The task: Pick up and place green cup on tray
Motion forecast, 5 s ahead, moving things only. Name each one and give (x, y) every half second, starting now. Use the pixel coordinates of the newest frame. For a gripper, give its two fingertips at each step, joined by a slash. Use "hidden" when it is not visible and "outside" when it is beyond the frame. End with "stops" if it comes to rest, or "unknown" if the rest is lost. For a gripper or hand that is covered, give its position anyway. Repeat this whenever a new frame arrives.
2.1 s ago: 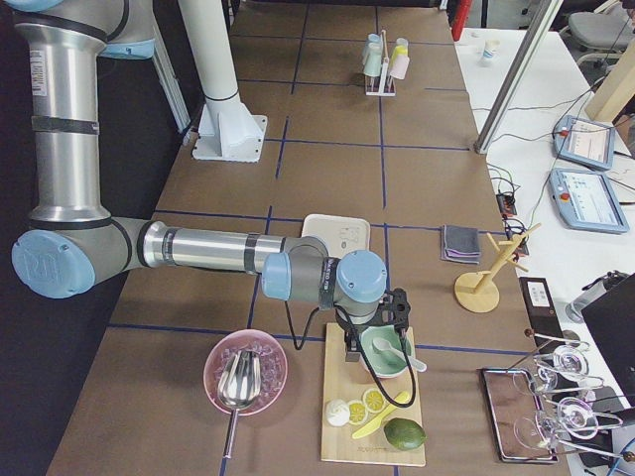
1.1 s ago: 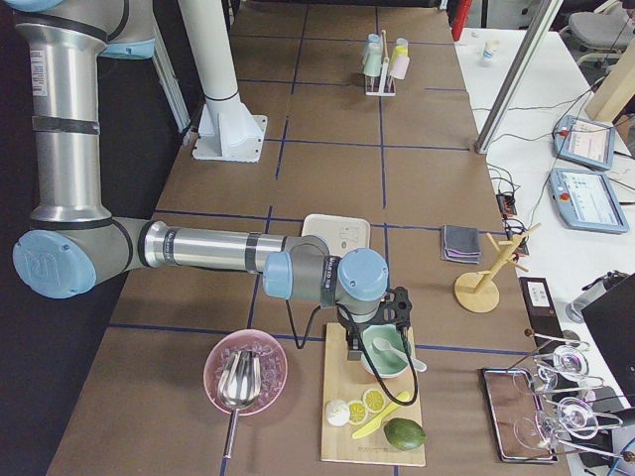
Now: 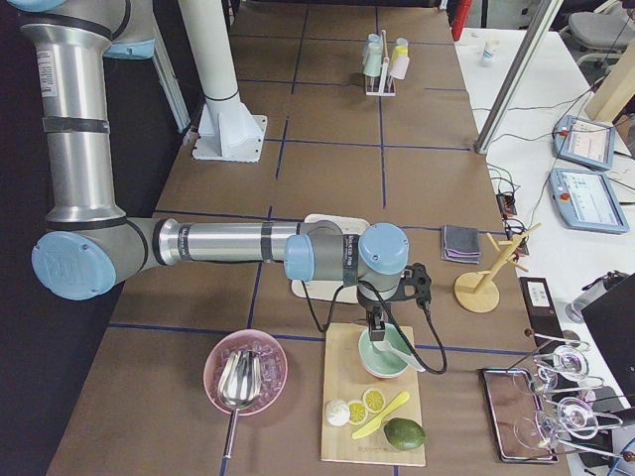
cream rectangular tray: (333, 257) (333, 257) (333, 257) (333, 257) (333, 257) (333, 257) (333, 257) (333, 257) (334, 251) (334, 242) (342, 212)
robot's right gripper: (369, 296)/(373, 332) (367, 286)/(368, 322) (362, 270)/(358, 302) (341, 272)/(337, 301) (330, 283)/(326, 311) (327, 281)/(324, 308) (326, 282)/(324, 308) (325, 289)/(323, 305) (324, 296)/(324, 299) (327, 281)/(327, 283) (338, 242)/(338, 244)

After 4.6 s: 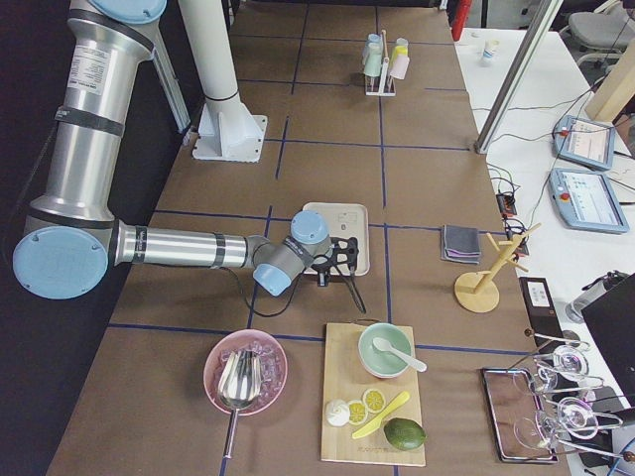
cream rectangular tray: (334, 239) (345, 201) (355, 163) (359, 141) (354, 137) (351, 139) (348, 142) stops
robot's right gripper: (329, 271)/(328, 273) (346, 227)/(345, 229) (353, 185)/(352, 186) (352, 163)/(352, 164) (346, 160)/(346, 161) (341, 161)/(341, 162) (343, 153)/(341, 166) (354, 147)/(350, 168) (359, 148)/(354, 169) (358, 160)/(354, 181) (359, 173)/(356, 193)

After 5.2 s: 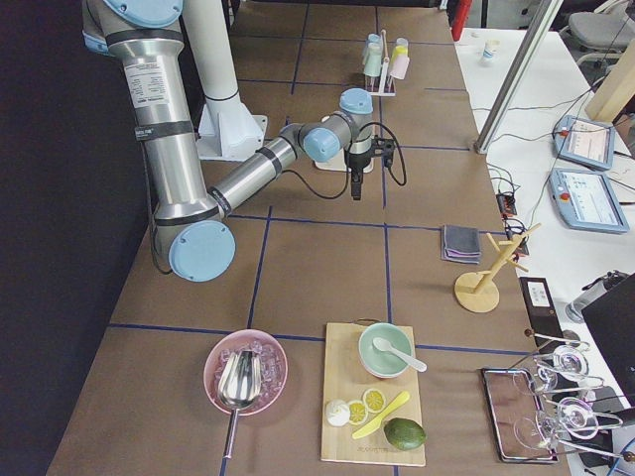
robot's left gripper: outside outside/(352, 7) (370, 22)/(353, 24) (366, 47)/(350, 43) (364, 58)/(349, 52) (367, 66)/(353, 60) (371, 68)/(358, 61) (377, 64)/(364, 57) (379, 65)/(366, 58) stops
robot's right gripper: (359, 178)/(357, 199) (360, 184)/(359, 205) (361, 186)/(360, 208) (361, 187)/(360, 209) (362, 191)/(361, 213) stops

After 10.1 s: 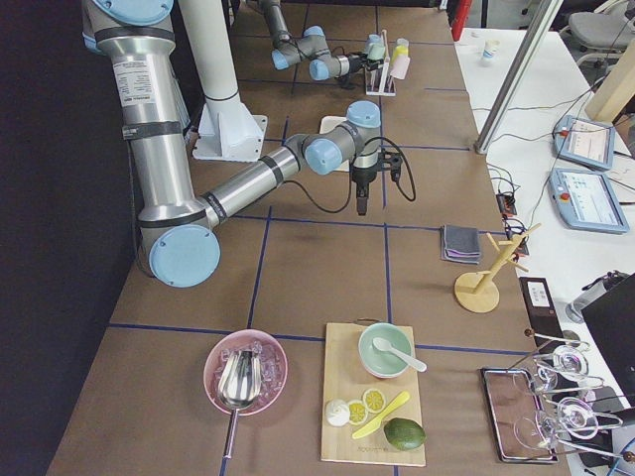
light green cup: (376, 55) (376, 51) (375, 46) (374, 41) (372, 38) (369, 38) (366, 38) (362, 45) (358, 56) (354, 67) (350, 78)
robot's left gripper: (381, 60)/(372, 55) (381, 57)/(372, 52) (380, 51)/(371, 46) (379, 47)/(370, 42) (379, 35)/(370, 31) (377, 24)/(367, 25) (373, 31)/(363, 40) (370, 39)/(360, 52) (367, 49)/(357, 63) (361, 63)/(353, 76) (355, 75)/(348, 86)

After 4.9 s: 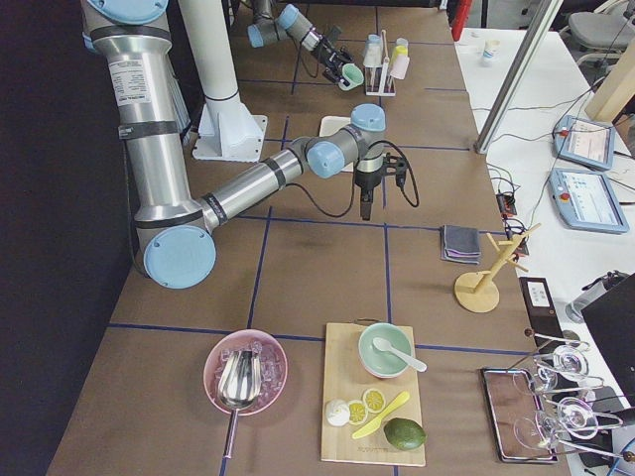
light green cup: (350, 76) (349, 86) (347, 95) (347, 104) (348, 109) (350, 113) (352, 116) (354, 119) (356, 121) hidden hidden
robot's left gripper: (356, 74)/(349, 85) (355, 89)/(349, 98) (353, 94)/(347, 103) (351, 101)/(346, 109) (353, 107)/(348, 116) (356, 112)/(351, 120) (358, 117)/(353, 126) (360, 121)/(355, 130) (364, 120)/(359, 129) stops

